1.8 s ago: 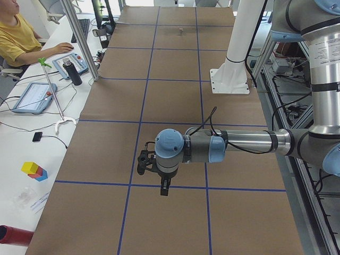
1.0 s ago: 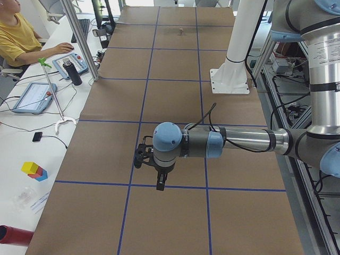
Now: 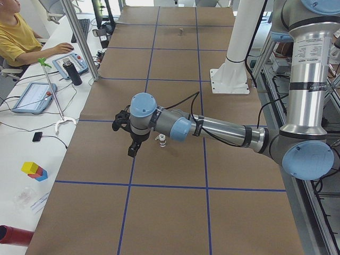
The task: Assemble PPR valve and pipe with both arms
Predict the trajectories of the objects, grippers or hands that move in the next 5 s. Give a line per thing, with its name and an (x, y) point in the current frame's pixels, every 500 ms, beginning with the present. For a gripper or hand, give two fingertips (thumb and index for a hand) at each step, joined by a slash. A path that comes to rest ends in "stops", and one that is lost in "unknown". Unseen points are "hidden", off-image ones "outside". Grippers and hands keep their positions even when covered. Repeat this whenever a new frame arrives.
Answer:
white PPR valve: (161, 140) (161, 140) (161, 140) (161, 140) (161, 140) (161, 135) (160, 130) (160, 115) (161, 91) (161, 80) (161, 74)
hand on the right: outside outside (80, 22)/(85, 20) (80, 22)/(86, 20) (81, 22)/(87, 21) (80, 22)/(86, 20) (80, 22)/(85, 20) (77, 25)/(82, 25) (72, 33)/(75, 34) stops
robot's left gripper: (134, 155)/(143, 139) (146, 136)/(153, 121) (156, 140)/(162, 128) (160, 145)/(165, 133) (160, 145)/(165, 134) (160, 144)/(165, 135) (161, 138)/(163, 132) (154, 116)/(157, 111) (160, 91)/(161, 86) (162, 78)/(162, 74) (162, 76)/(162, 72)

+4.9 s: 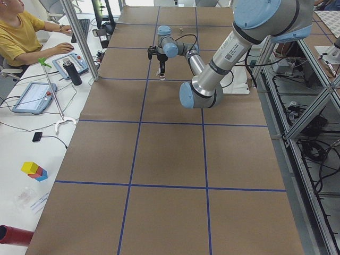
hand on the left: (67, 45)/(73, 47) (67, 45)/(73, 47) (67, 45)/(73, 47) (67, 45)/(73, 47) (67, 45)/(73, 47) (67, 45)/(73, 47) (65, 44)/(70, 44) (63, 42)/(66, 38) (57, 43)/(61, 40) (51, 43)/(56, 43) (47, 44)/(53, 45)
hand on the right: (71, 33)/(73, 35) (69, 32)/(72, 32) (68, 31)/(71, 29) (68, 30)/(71, 28) (68, 30)/(71, 28) (68, 30)/(72, 29) (49, 27)/(50, 25) (19, 21)/(16, 18) (18, 20)/(14, 16) (19, 18)/(15, 15) (19, 18)/(15, 13)
robot's left gripper: (162, 76)/(162, 72) (161, 77)/(161, 73) (161, 78)/(161, 71) (157, 78)/(158, 70) (154, 84)/(158, 75) (148, 105)/(156, 96) (140, 145)/(150, 132) (139, 187)/(150, 169) (143, 191)/(153, 173) stops
robot's right gripper: (176, 6)/(175, 2) (176, 6)/(175, 2) (176, 6)/(175, 2) (176, 6)/(175, 2) (176, 6)/(175, 2) (176, 6)/(175, 2) (172, 5)/(170, 1) (174, 8)/(173, 4) (178, 17)/(177, 13) (179, 25)/(177, 21) (180, 30)/(178, 26)

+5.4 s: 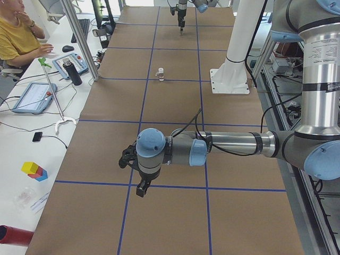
small metal pipe fitting: (181, 31) (181, 31) (181, 31) (181, 31) (175, 35) (169, 39) (163, 43) (162, 45) (161, 53) (161, 61) (161, 65)
robot's left gripper: (144, 192)/(154, 174) (144, 192)/(154, 174) (144, 192)/(154, 174) (144, 192)/(154, 174) (144, 193)/(154, 174) (145, 193)/(155, 174) (151, 193)/(156, 172) (161, 190)/(161, 170) stops
robot's right gripper: (181, 32)/(179, 28) (181, 33)/(179, 29) (181, 33)/(179, 29) (181, 33)/(180, 31) (179, 34)/(178, 32) (170, 38)/(169, 37) (162, 43)/(161, 41) (160, 45)/(160, 43) (160, 49)/(160, 48) (160, 62)/(161, 60) (159, 65)/(160, 62)

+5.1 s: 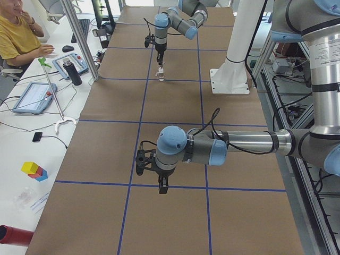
hand on the left: (48, 45)/(54, 47) (48, 45)/(54, 47) (48, 45)/(54, 47) (48, 45)/(54, 47) (48, 45)/(54, 47) (48, 45)/(53, 47) (47, 45)/(53, 47) (47, 45)/(53, 46) (47, 45)/(53, 46) (46, 44)/(52, 46) (35, 31)/(40, 31)
hand on the right: (23, 17)/(20, 12) (23, 17)/(21, 12) (23, 16)/(21, 11) (24, 15)/(22, 9) (24, 14)/(23, 8) (29, 14)/(29, 10) (35, 15)/(37, 12) (41, 15)/(43, 11) (48, 14)/(50, 10) outside outside
robot's left gripper: (161, 189)/(161, 168) (161, 188)/(161, 168) (161, 188)/(161, 168) (161, 188)/(161, 168) (161, 188)/(161, 167) (161, 188)/(161, 167) (161, 188)/(161, 167) (161, 188)/(161, 167) (163, 190)/(164, 169) (166, 193)/(168, 173) (167, 190)/(171, 171)
robot's right gripper: (159, 65)/(160, 62) (159, 65)/(159, 63) (158, 65)/(159, 63) (158, 66)/(159, 63) (158, 66)/(159, 63) (159, 66)/(159, 64) (159, 67)/(160, 64) (157, 68)/(160, 60) (148, 57)/(151, 49) (136, 32)/(138, 26) (139, 16)/(138, 10)

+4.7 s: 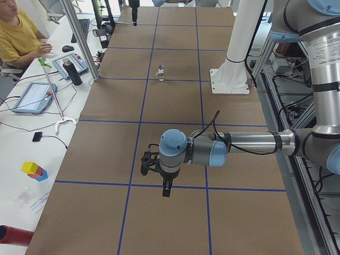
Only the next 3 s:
hand on the left: (46, 44)/(52, 46) (30, 25)/(34, 24) (18, 13)/(20, 10) (16, 16)/(15, 13) (14, 16)/(13, 13) (16, 13)/(17, 6) (16, 14)/(19, 8)
robot's right gripper: (135, 25)/(136, 19) (142, 15)/(141, 9) (158, 14)/(157, 9) (168, 11)/(168, 6) (168, 3)/outside stops

